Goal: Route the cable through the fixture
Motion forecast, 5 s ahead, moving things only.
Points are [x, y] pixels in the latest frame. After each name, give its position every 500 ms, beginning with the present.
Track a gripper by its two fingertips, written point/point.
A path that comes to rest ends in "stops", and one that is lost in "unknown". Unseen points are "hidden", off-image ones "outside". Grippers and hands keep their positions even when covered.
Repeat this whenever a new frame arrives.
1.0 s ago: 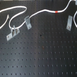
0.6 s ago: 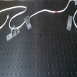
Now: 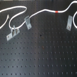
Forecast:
white cable with red band: [35, 14] [35, 14] [35, 13] [35, 14] [35, 13] [35, 13] [34, 13] [34, 12] [34, 12] [33, 12] [33, 11]
robot gripper: outside [76, 8]/[76, 5] [76, 8]/[76, 6] [76, 8]/[76, 6] [75, 9]/[75, 7] [73, 10]/[74, 7] [72, 11]/[73, 8] [72, 11]/[73, 9] [71, 13]/[71, 10] [68, 14]/[68, 11] [66, 15]/[65, 12]

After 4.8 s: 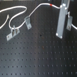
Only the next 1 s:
robot gripper: [67, 14]/[66, 12] [64, 15]/[63, 12] [61, 16]/[60, 13]

